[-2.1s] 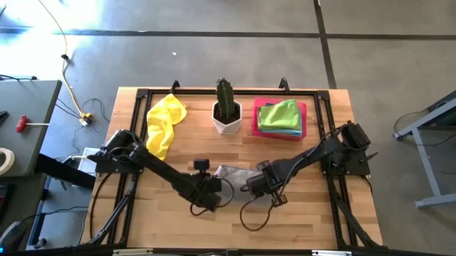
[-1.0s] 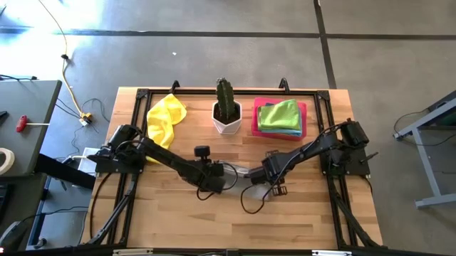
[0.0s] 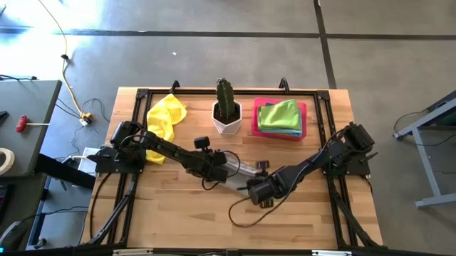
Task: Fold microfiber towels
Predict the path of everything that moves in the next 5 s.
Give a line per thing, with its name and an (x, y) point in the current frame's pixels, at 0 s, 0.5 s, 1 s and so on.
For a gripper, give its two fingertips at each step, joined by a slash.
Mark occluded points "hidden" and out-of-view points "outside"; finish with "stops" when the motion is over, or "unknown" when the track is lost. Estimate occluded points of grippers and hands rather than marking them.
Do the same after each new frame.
robot's left gripper: (211, 153)/(211, 153) (212, 153)/(212, 153) (212, 154)/(212, 154) (211, 150)/(212, 153) (212, 162)/(212, 169) (217, 171)/(217, 178) (211, 175)/(210, 182) (220, 179)/(219, 186) (241, 200)/(239, 207) (244, 202)/(242, 209) (242, 204)/(242, 204)
robot's right gripper: (256, 185)/(255, 180) (249, 185)/(248, 180) (253, 169)/(253, 164) (256, 187)/(255, 182) (258, 199)/(257, 194) (258, 196)/(257, 191) (256, 201)/(256, 196) (262, 198)/(261, 193) (267, 198)/(266, 193) (267, 199)/(266, 194) (263, 200)/(262, 195)

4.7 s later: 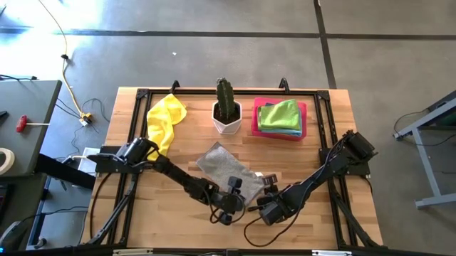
gray microfiber towel: (231, 175) (230, 175) (229, 173) (227, 171) (226, 171) (229, 175) (239, 177) (243, 155) (240, 159) (243, 161) (247, 158)
robot's left gripper: (244, 199)/(242, 205) (242, 203)/(242, 203) (242, 196)/(242, 196) (240, 192)/(240, 192) (233, 192)/(233, 192) (232, 191)/(232, 191) (233, 168)/(233, 168) (240, 144)/(240, 144) (244, 154)/(244, 154) (242, 143)/(242, 143) (242, 144)/(242, 145)
robot's right gripper: (267, 199)/(266, 194) (255, 205)/(254, 200) (247, 205)/(246, 200) (247, 200)/(247, 195) (247, 197)/(247, 193) (252, 192)/(252, 192) (257, 172)/(257, 172) (254, 148)/(254, 148) (257, 153)/(257, 153) (259, 148)/(259, 148) (258, 164)/(258, 164)

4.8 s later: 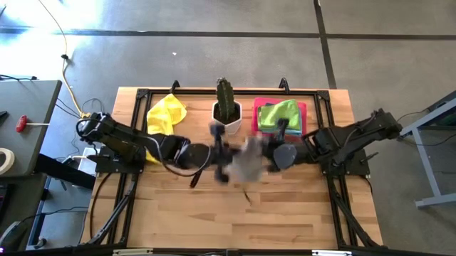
gray microfiber towel: (247, 161) (247, 154) (247, 148) (249, 145) (250, 145) (240, 182) (238, 186) (236, 180) stops
robot's left gripper: (244, 150)/(244, 150) (241, 138)/(241, 138) (237, 151)/(237, 151) (239, 141)/(239, 141) (239, 159)/(239, 160) (240, 213)/(240, 213) (236, 205)/(236, 205) (228, 179)/(228, 179) (226, 174)/(226, 174) (219, 161)/(220, 167) (209, 182)/(208, 188)
robot's right gripper: (258, 143)/(258, 143) (257, 145)/(257, 145) (261, 154)/(261, 154) (264, 145)/(264, 145) (268, 147)/(268, 147) (267, 206)/(267, 206) (260, 199)/(260, 199) (251, 174)/(251, 174) (248, 168)/(248, 167) (252, 169)/(251, 163) (249, 198)/(248, 192)

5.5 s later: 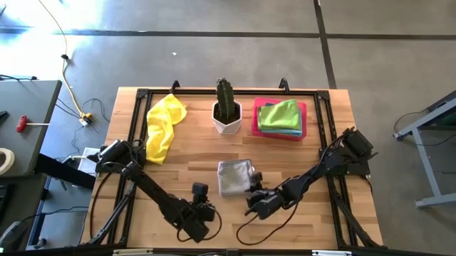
gray microfiber towel: (236, 178) (236, 178) (236, 178) (235, 176) (235, 176) (243, 163) (249, 137) (259, 121) (282, 101) (285, 96) (278, 108)
robot's left gripper: (209, 201)/(208, 207) (205, 197)/(204, 203) (202, 200)/(201, 206) (203, 200)/(202, 206) (203, 199)/(202, 205) (201, 194)/(201, 200) (203, 184)/(203, 189) (204, 175)/(204, 180) stops
robot's right gripper: (246, 197)/(245, 192) (245, 199)/(244, 194) (247, 196)/(245, 184) (246, 190)/(245, 179) (246, 186)/(246, 185) (253, 164)/(253, 164) (256, 134)/(256, 134) (269, 120)/(269, 120) (283, 100)/(283, 100) (285, 81)/(285, 81) (282, 125)/(282, 125)

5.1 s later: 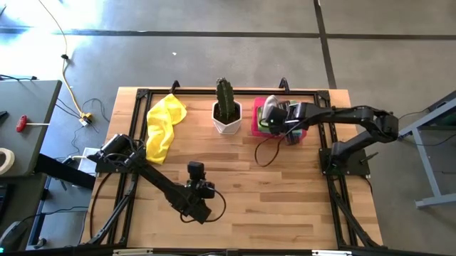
yellow microfiber towel: (163, 127) (163, 127) (163, 127) (163, 127) (163, 127) (163, 127) (163, 127) (163, 127) (169, 130) (191, 144) (203, 157)
robot's left gripper: (205, 173)/(205, 178) (205, 173)/(205, 179) (205, 174)/(206, 179) (205, 174)/(206, 179) (205, 171)/(205, 176) (186, 149)/(186, 154) (167, 135)/(171, 139) (165, 128)/(170, 130) (169, 133)/(174, 135) (199, 153)/(203, 156) (217, 183)/(218, 188)
robot's right gripper: (282, 124)/(282, 124) (282, 120)/(282, 120) (280, 119)/(280, 119) (291, 131)/(291, 128) (286, 125)/(288, 120) (283, 140)/(284, 135) (276, 156)/(278, 150) (259, 174)/(260, 168) (261, 178)/(262, 172) (261, 180)/(261, 174) (263, 196)/(261, 189)

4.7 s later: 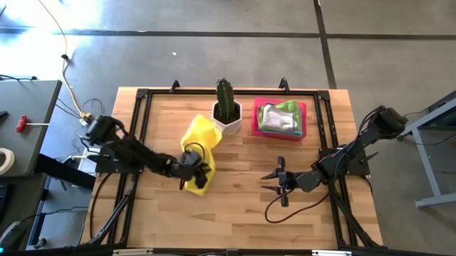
yellow microfiber towel: (199, 152) (206, 161) (212, 169) (221, 180) (229, 190) stops
robot's left gripper: (207, 165)/(209, 169) (222, 200)/(221, 206) (220, 176)/(221, 182) (216, 184)/(217, 190) (230, 203)/(229, 210) (232, 220)/(230, 226) (220, 217)/(218, 224) (218, 209)/(218, 215) (216, 206)/(217, 212) stops
robot's right gripper: (261, 186)/(260, 179) (262, 194)/(261, 188) (262, 194)/(261, 188) (263, 194)/(261, 187) (264, 193)/(262, 187) (263, 192)/(262, 186) (259, 185)/(259, 179) (250, 190)/(249, 184) (253, 181)/(251, 176) (255, 185)/(253, 179) (254, 178)/(252, 173)

